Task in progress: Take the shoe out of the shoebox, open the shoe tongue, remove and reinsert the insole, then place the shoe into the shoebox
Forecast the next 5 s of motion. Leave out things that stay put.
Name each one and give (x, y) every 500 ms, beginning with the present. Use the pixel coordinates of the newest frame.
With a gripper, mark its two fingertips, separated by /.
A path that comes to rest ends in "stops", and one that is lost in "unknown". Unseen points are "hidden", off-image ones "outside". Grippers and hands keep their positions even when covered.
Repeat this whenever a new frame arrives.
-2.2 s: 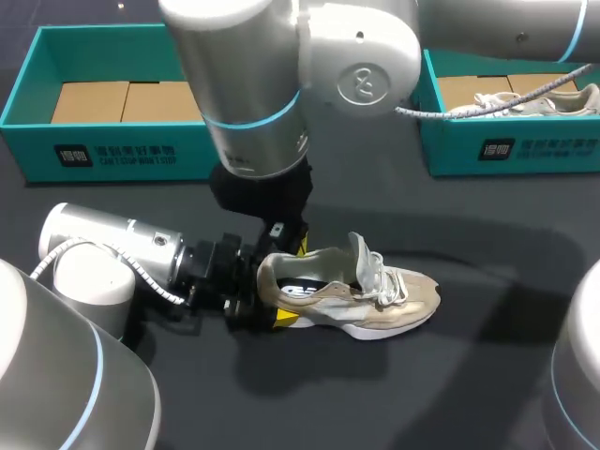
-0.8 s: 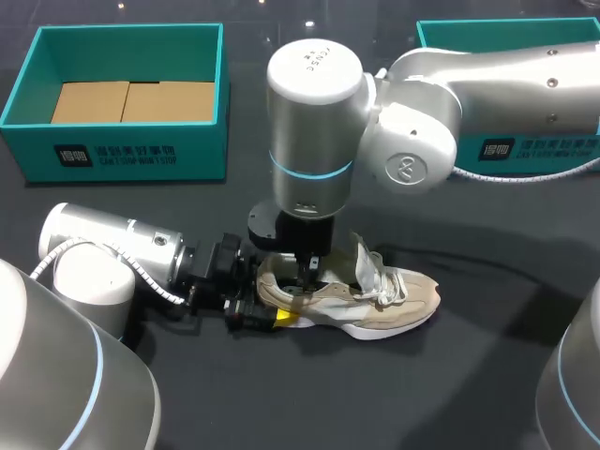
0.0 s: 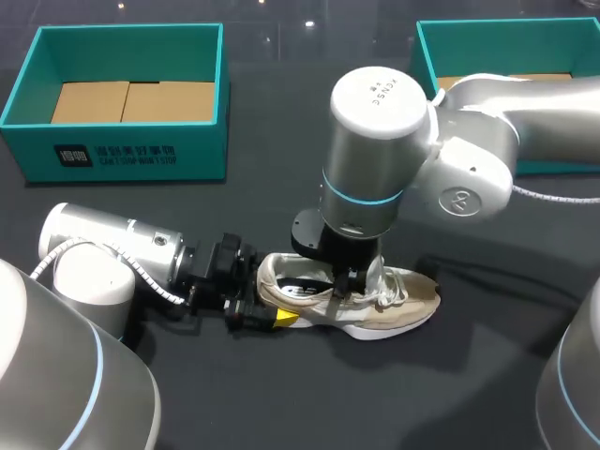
robot's right gripper: (340, 297)/(342, 291) (339, 304)/(342, 291) (336, 309)/(340, 298) (336, 309)/(337, 309) (345, 308)/(345, 308) (347, 298)/(347, 297) (333, 291)/(333, 291) (327, 296)/(331, 283) (331, 303)/(338, 285) (330, 310)/(334, 296) (327, 310)/(328, 306)

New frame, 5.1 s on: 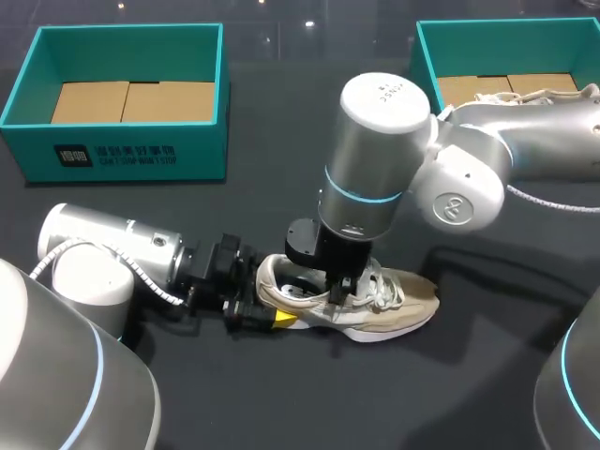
black insole with white logo: (348, 299) (348, 296) (348, 291) (337, 286) (325, 282) (318, 278) stops
robot's right gripper: (328, 310)/(328, 306) (333, 297)/(333, 295) (340, 288)/(339, 286) (342, 280)/(342, 277) (318, 277)/(318, 275) (311, 281)/(307, 263) (313, 276)/(310, 252) (301, 272)/(300, 253) (298, 273)/(299, 250) (296, 275)/(295, 259) (291, 282)/(291, 272)

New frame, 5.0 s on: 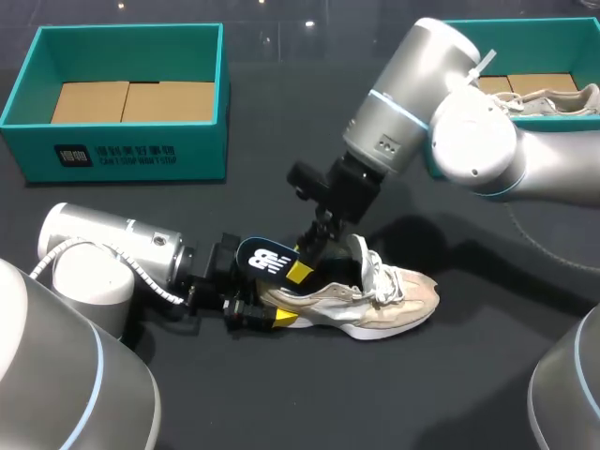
black insole with white logo: (317, 277) (313, 274) (295, 266) (279, 245) (269, 226) (281, 211) (320, 197) (357, 193) (392, 201) (416, 205) (427, 215)
robot's right gripper: (291, 282)/(291, 272) (290, 281)/(290, 277) (267, 269)/(266, 267) (245, 257)/(244, 255) (249, 234)/(248, 232) (260, 191)/(258, 190) (288, 182)/(287, 180) (327, 177)/(326, 176) (369, 172)/(368, 171) (390, 179)/(390, 178) (407, 191)/(406, 189)

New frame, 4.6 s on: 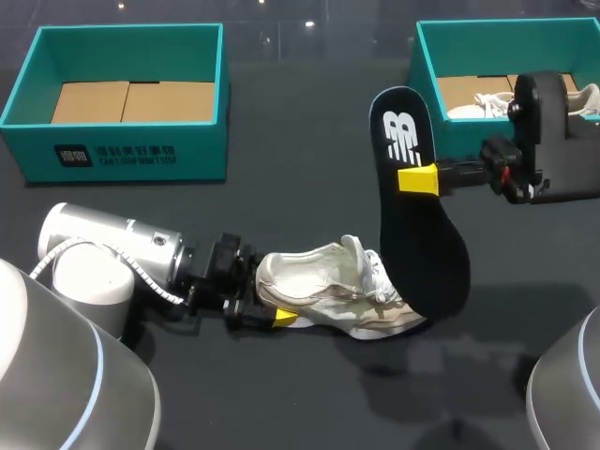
black insole with white logo: (420, 206) (429, 217) (433, 224) (434, 229) (435, 232) stops
robot's left gripper: (301, 278)/(297, 316) (301, 278)/(297, 316) (301, 278)/(297, 316) (297, 276)/(292, 317) (274, 277)/(265, 320) (271, 273)/(262, 315) (256, 269)/(256, 311) (260, 264)/(259, 308) (265, 256)/(264, 300) (287, 237)/(286, 281) (309, 228)/(309, 273)
robot's right gripper: (396, 181)/(396, 179) (408, 193)/(407, 191) (411, 202)/(410, 201) (414, 207)/(413, 205) (416, 210)/(415, 209) stops

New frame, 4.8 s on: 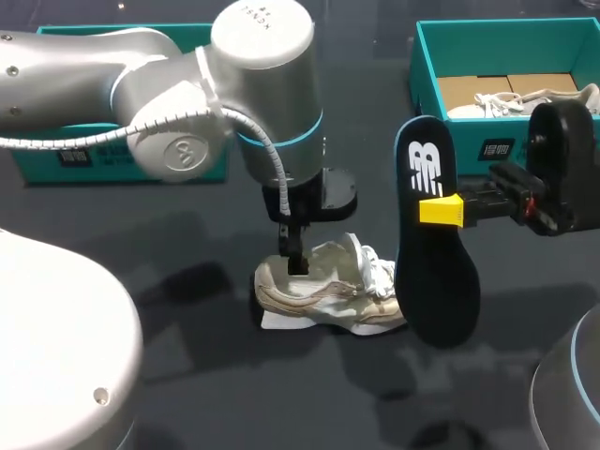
beige and white sneaker: (344, 291) (344, 291) (344, 291) (344, 291) (337, 283) (333, 280) (322, 282) (311, 284) (304, 287) (309, 294) (316, 299)
robot's left gripper: (303, 229)/(301, 274) (317, 234)/(318, 276) (322, 255)/(323, 277) (322, 270)/(322, 272) (321, 256)/(321, 258) (320, 251)/(319, 252) (310, 240)/(308, 241) (317, 242)/(315, 242) (320, 260)/(318, 260) (326, 269)/(324, 269) (332, 275)/(330, 275)

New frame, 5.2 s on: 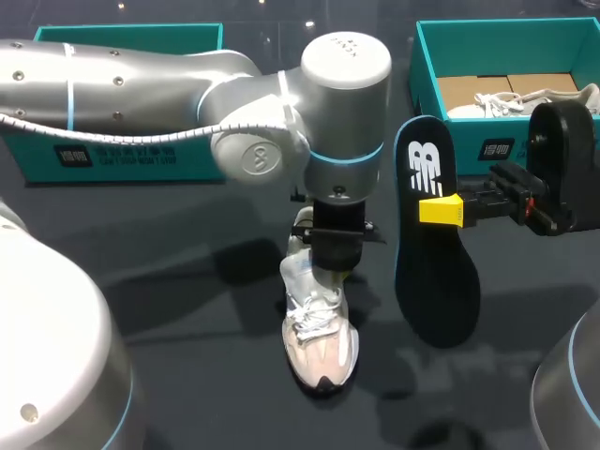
black insole with white logo: (436, 233) (436, 233) (436, 233) (436, 233) (436, 233) (436, 233) (436, 233) (454, 196) (447, 170) (422, 164) (400, 159)
robot's left gripper: (337, 277)/(335, 277) (372, 266)/(337, 265) (373, 211)/(320, 219) (356, 180)/(307, 198) (354, 166)/(317, 190) (345, 152)/(323, 186) (336, 137)/(327, 175) (319, 116)/(316, 158) stops
robot's right gripper: (417, 212)/(416, 210) (417, 212)/(416, 210) (417, 212)/(416, 210) (417, 212)/(416, 210) (417, 212)/(416, 210) (417, 212)/(416, 210) (418, 211)/(416, 210) (436, 169)/(435, 168) (432, 137)/(431, 136) (414, 115)/(414, 115) (383, 118)/(383, 119)

